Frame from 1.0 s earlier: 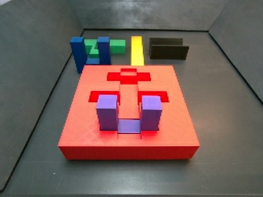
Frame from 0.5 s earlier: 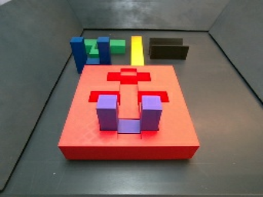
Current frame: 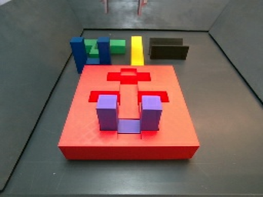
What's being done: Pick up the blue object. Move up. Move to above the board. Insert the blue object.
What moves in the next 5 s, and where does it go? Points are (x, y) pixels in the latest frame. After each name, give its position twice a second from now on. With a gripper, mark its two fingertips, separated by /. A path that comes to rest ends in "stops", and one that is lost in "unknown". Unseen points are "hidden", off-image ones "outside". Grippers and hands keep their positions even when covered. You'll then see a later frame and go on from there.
blue U-shaped block: (92, 56) (92, 56) (92, 56) (92, 56) (92, 56) (90, 54) (92, 51) (93, 50) hidden hidden hidden
gripper: (138, 14)/(108, 12) (127, 29)/(95, 27) (123, 36)/(92, 34) (122, 44)/(92, 42) (118, 51)/(88, 49) (109, 49)/(96, 49) (111, 47)/(98, 47) (113, 46)/(100, 45) (115, 40)/(101, 39) (112, 1)/(95, 0) outside

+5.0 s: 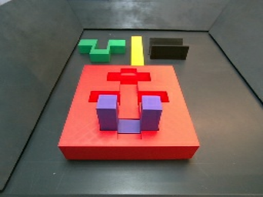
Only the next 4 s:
blue U-shaped block: hidden hidden (115, 5) (134, 24) (133, 51) (131, 58) (131, 56) (130, 63) (130, 67)
gripper: outside outside outside (164, 14)/(143, 13) (159, 42)/(141, 42) (157, 51)/(139, 51) (156, 49)/(139, 49) (153, 52)/(136, 52) (154, 67)/(138, 67)

